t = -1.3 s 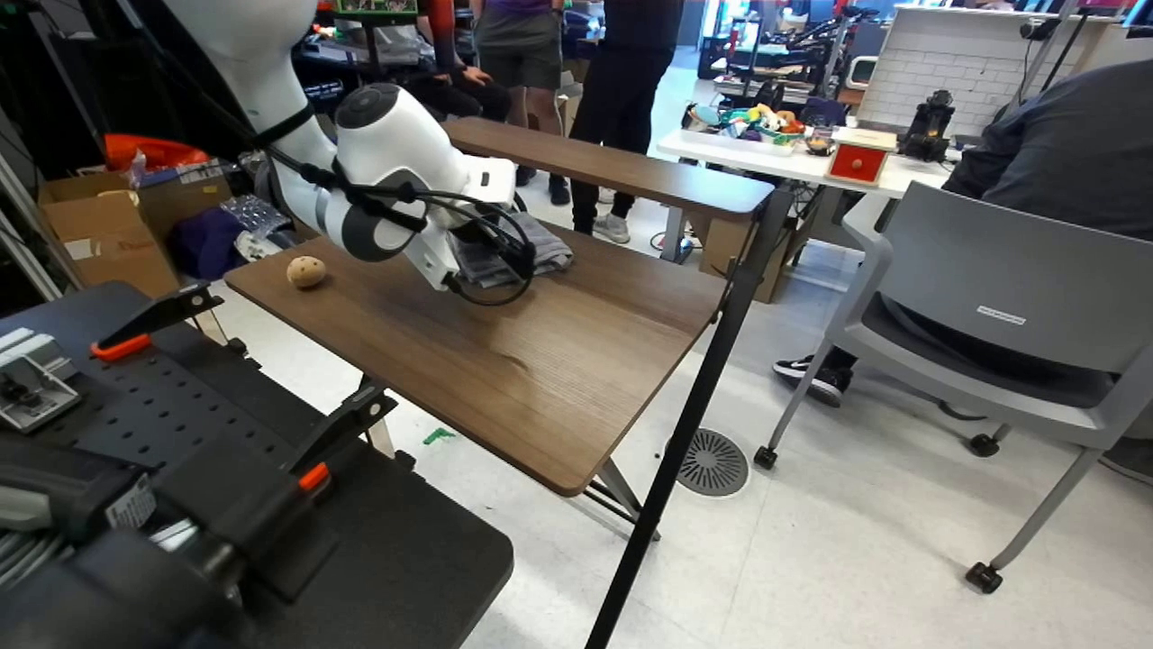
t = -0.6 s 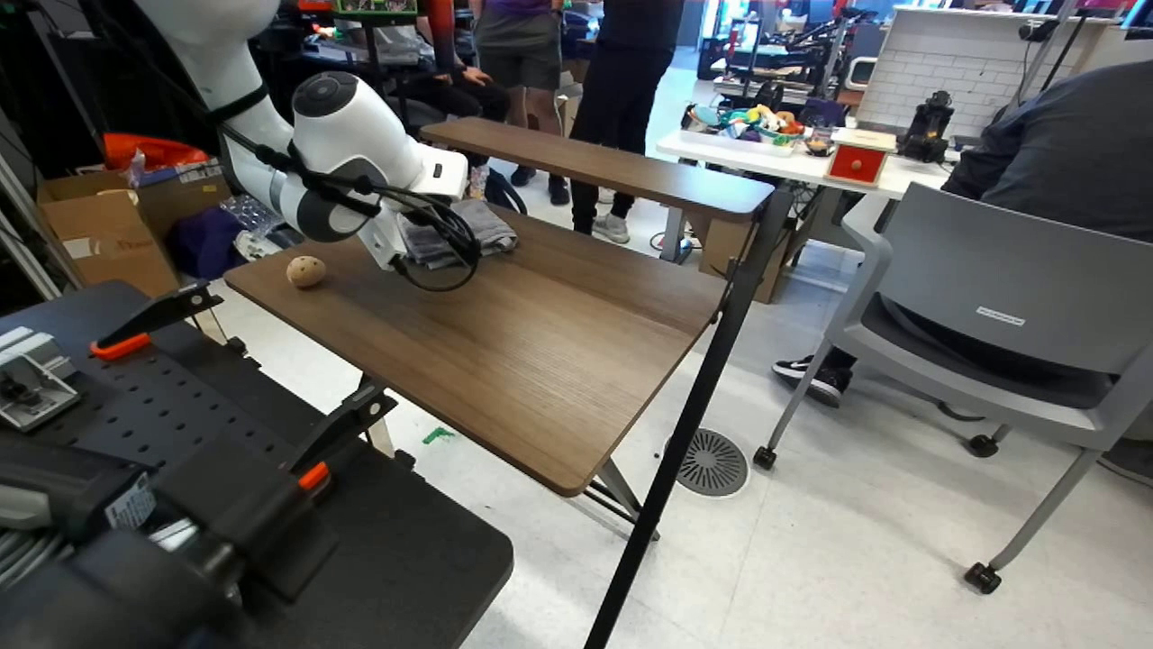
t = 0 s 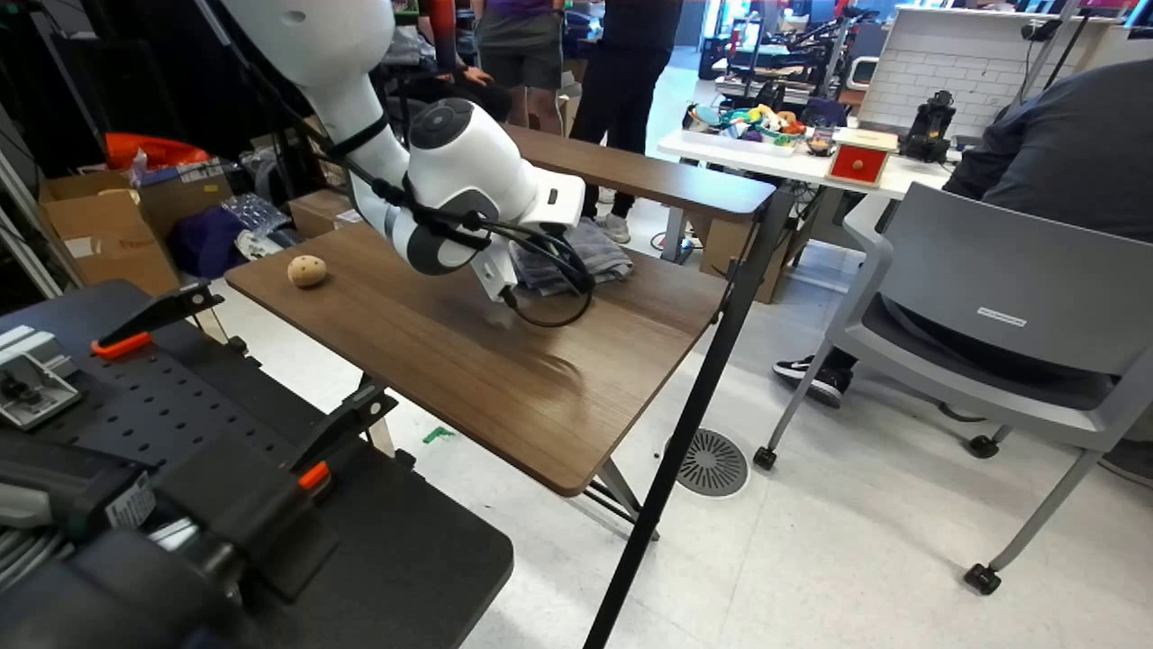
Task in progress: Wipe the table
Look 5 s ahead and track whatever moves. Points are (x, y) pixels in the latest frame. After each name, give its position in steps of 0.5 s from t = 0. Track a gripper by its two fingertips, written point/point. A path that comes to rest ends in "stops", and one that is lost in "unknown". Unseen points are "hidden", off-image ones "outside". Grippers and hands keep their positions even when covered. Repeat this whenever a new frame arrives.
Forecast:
folded gray cloth: (564, 258) (526, 259) (442, 276) (519, 303) (498, 327) (477, 352) (503, 349) (533, 344) (545, 332) (514, 302) (519, 292)
gripper: (583, 281)/(557, 246) (547, 278)/(516, 246) (458, 287)/(419, 255) (553, 328)/(510, 299) (605, 369)/(553, 346) (507, 369)/(453, 345) (550, 375)/(496, 351) (614, 376)/(560, 354) (557, 345)/(508, 323) (537, 321)/(495, 293) (545, 252)/(504, 213)

